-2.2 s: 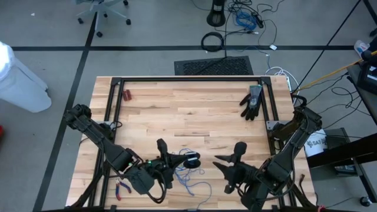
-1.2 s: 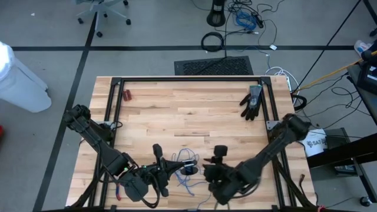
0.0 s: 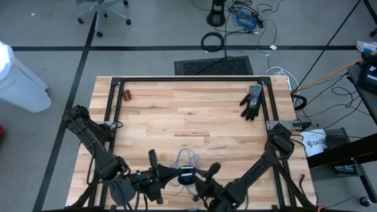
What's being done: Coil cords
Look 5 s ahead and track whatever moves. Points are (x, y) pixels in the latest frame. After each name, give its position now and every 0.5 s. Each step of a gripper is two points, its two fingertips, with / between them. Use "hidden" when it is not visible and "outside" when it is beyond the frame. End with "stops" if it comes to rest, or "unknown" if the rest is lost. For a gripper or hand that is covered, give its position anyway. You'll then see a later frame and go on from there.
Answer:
robot's right gripper: (190, 172)/(192, 168) (204, 174)/(205, 169) (246, 169)/(246, 163) (237, 178)/(238, 173) (209, 172)/(212, 167) (189, 174)/(189, 168) (185, 177)/(185, 170) (184, 175)/(184, 168) (183, 173)/(183, 171) stops

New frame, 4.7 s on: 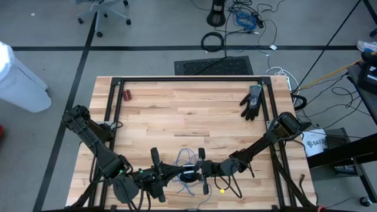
black wire spool: (189, 173) (189, 173) (190, 172) (189, 173) (187, 174) (187, 172) (189, 168) (190, 165) (188, 169) (186, 174) (186, 183)
robot's left gripper: (184, 169)/(184, 169) (184, 168)/(184, 168) (184, 167)/(184, 167) (184, 168)/(184, 169) (182, 170)/(182, 171) (182, 167)/(182, 167) (182, 161)/(182, 161) (184, 161)/(185, 161) (182, 165)/(182, 166) (180, 170)/(180, 171) (181, 178)/(181, 178)
robot's right gripper: (183, 174)/(183, 172) (183, 174)/(183, 173) (182, 172)/(182, 171) (186, 169)/(186, 169) (202, 175)/(202, 175) (192, 191)/(192, 191) (181, 186)/(181, 186) (178, 170)/(178, 170) (186, 167)/(186, 167) (198, 172)/(198, 172) (198, 176)/(198, 176)

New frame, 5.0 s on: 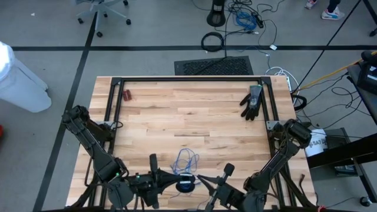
black wire spool: (186, 183) (185, 178) (184, 175) (184, 170) (184, 165) (185, 163) (185, 164) (185, 165) stops
robot's left gripper: (181, 178)/(181, 178) (180, 172)/(180, 172) (179, 170)/(179, 170) (179, 164)/(179, 165) (179, 158)/(179, 158) (179, 158)/(179, 159) (179, 159)/(179, 159) stops
robot's right gripper: (198, 176)/(198, 176) (195, 185)/(195, 185) (195, 184)/(195, 184) (192, 167)/(192, 167) (190, 168)/(190, 168) (191, 179)/(192, 177) (204, 193)/(205, 189) (184, 194)/(187, 186) (176, 178)/(180, 170) (190, 186)/(194, 179) (184, 177)/(188, 170)

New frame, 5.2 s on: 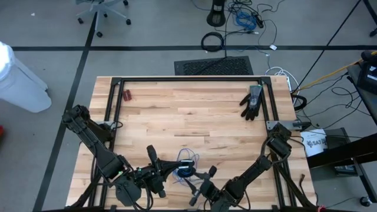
black wire spool: (186, 168) (186, 171) (186, 173) (184, 178) (184, 177) (185, 172) (189, 165) (192, 159) (193, 159) (191, 165) (186, 178)
thin blue wire: (187, 170) (187, 170) (188, 170) (189, 171) (191, 172) (192, 175) (190, 176) (186, 172) stops
robot's left gripper: (180, 163)/(180, 163) (180, 163)/(180, 163) (181, 166)/(181, 166) (177, 175)/(177, 175) (177, 175)/(177, 175) (180, 168)/(180, 168) (183, 160)/(183, 160) (186, 155)/(186, 155) (186, 153)/(187, 153) (184, 160)/(184, 160) (179, 173)/(179, 174)
robot's right gripper: (184, 176)/(188, 170) (183, 171)/(185, 168) (193, 170)/(193, 170) (200, 172)/(200, 172) (213, 174)/(213, 174) (222, 186)/(222, 186) (203, 196)/(203, 196) (182, 181)/(182, 181) (182, 175)/(182, 175) (187, 169)/(187, 169) (200, 165)/(200, 165)

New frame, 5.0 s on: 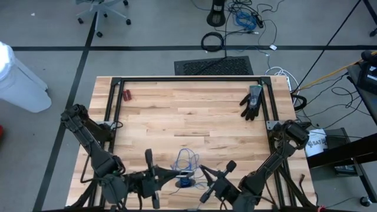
black wire spool: (186, 178) (184, 175) (188, 165) (191, 160) (194, 159) (195, 162) (194, 166) (192, 170) (192, 171) (193, 178) (190, 176)
robot's left gripper: (179, 173)/(179, 174) (178, 169)/(178, 169) (182, 159)/(182, 160) (185, 151)/(186, 151) (188, 153)/(188, 154) (190, 157)/(190, 157) (187, 161)/(187, 161) (187, 164)/(187, 165) (187, 166)/(187, 166) (188, 172)/(188, 173) (185, 167)/(185, 167)
robot's right gripper: (200, 165)/(200, 165) (205, 177)/(205, 177) (197, 185)/(197, 185) (186, 178)/(186, 178) (186, 167)/(186, 167) (185, 165)/(185, 164) (188, 166)/(189, 164) (194, 168)/(197, 163) (196, 166)/(196, 166) (200, 167)/(200, 167) (207, 171)/(207, 171)

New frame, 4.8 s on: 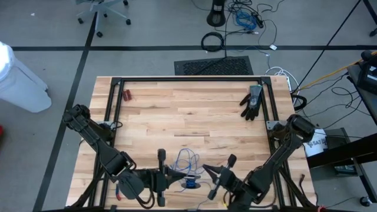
black wire spool: (191, 182) (190, 168) (192, 157) (194, 152) (198, 158) (198, 156) (198, 155) (198, 157) (197, 160) (195, 163) (194, 166)
robot's left gripper: (186, 174)/(186, 175) (184, 161)/(184, 162) (185, 153)/(185, 153) (188, 148)/(188, 148) (192, 153)/(192, 153) (192, 150)/(192, 151) (192, 151)/(192, 151) (192, 153)/(193, 153) (190, 156)/(190, 156) (188, 159)/(188, 160) (187, 164)/(187, 164)
robot's right gripper: (204, 166)/(204, 166) (207, 173)/(207, 173) (196, 173)/(196, 173) (191, 167)/(191, 167) (186, 166)/(186, 166) (188, 163)/(188, 163) (186, 161)/(186, 161) (186, 160)/(186, 160) (189, 169)/(192, 165) (195, 184)/(197, 179) (187, 178)/(189, 173)

